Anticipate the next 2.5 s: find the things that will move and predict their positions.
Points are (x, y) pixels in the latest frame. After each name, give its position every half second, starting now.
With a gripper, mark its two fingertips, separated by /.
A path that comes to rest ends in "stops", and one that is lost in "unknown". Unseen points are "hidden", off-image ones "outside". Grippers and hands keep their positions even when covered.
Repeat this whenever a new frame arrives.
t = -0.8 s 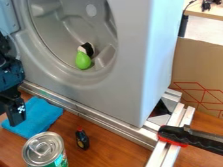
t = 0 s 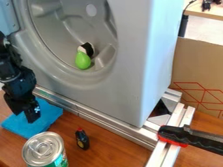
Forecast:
blue folded cloth: (32, 118) (32, 118) (31, 119) (18, 138) (6, 144) (6, 144)
black robot gripper: (33, 121)/(17, 114) (39, 118)/(22, 112) (39, 124)/(22, 118) (24, 144)/(6, 137) (9, 150)/(0, 143) (12, 123)/(0, 117)

